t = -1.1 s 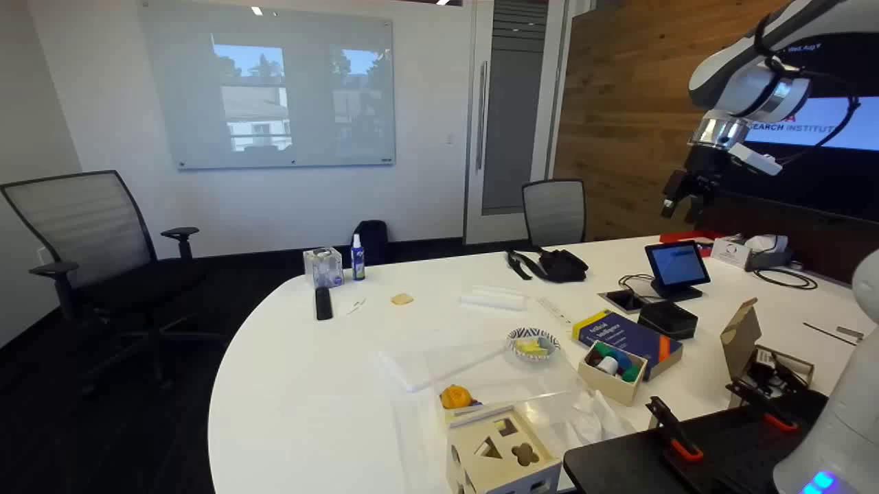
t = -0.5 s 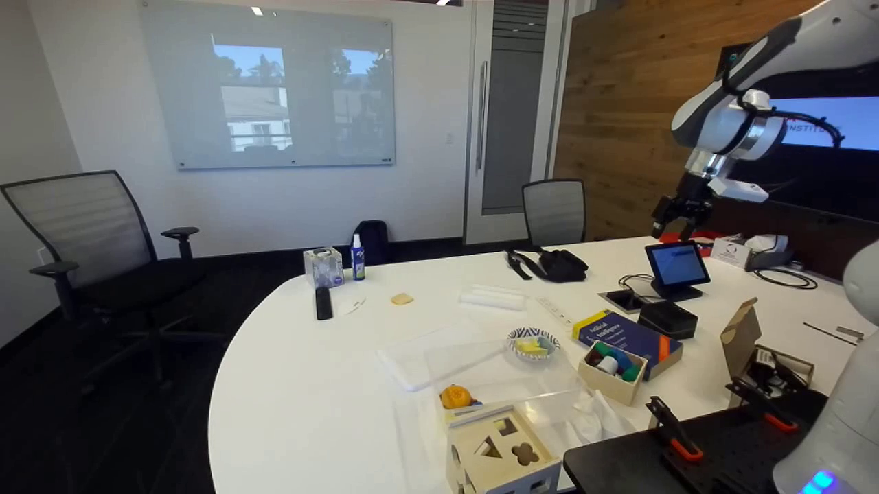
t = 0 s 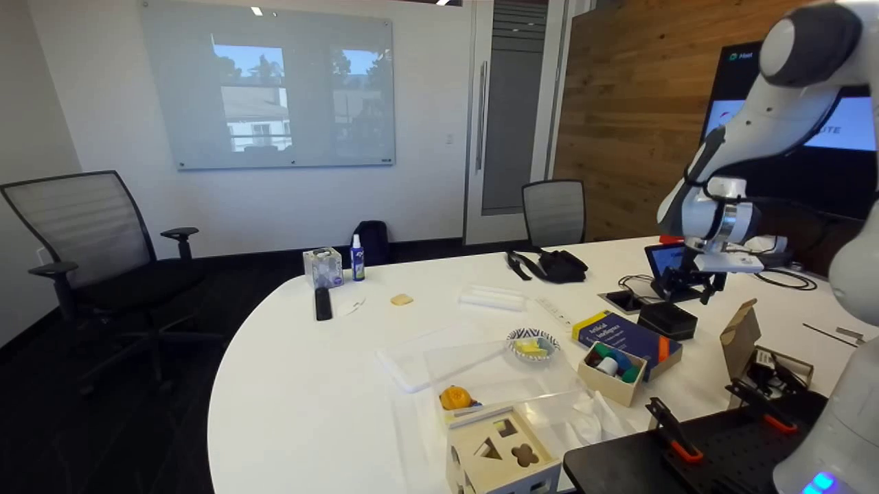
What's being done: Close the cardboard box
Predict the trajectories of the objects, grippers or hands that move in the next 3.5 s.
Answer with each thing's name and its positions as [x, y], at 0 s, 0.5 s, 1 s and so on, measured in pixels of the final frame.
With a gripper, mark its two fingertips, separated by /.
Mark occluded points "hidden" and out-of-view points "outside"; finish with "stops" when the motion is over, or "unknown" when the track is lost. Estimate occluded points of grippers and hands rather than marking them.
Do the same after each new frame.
brown cardboard box: [762, 361] [774, 363] [778, 369] [781, 376] [780, 381] [759, 376] [739, 372] [728, 369]
gripper: [702, 301]/[670, 301] [745, 316]/[709, 319] [781, 331]/[741, 337] [819, 359]/[777, 368] [821, 382]/[776, 383] [818, 385]/[772, 378] [789, 375]/[746, 366] [747, 350]/[706, 346]

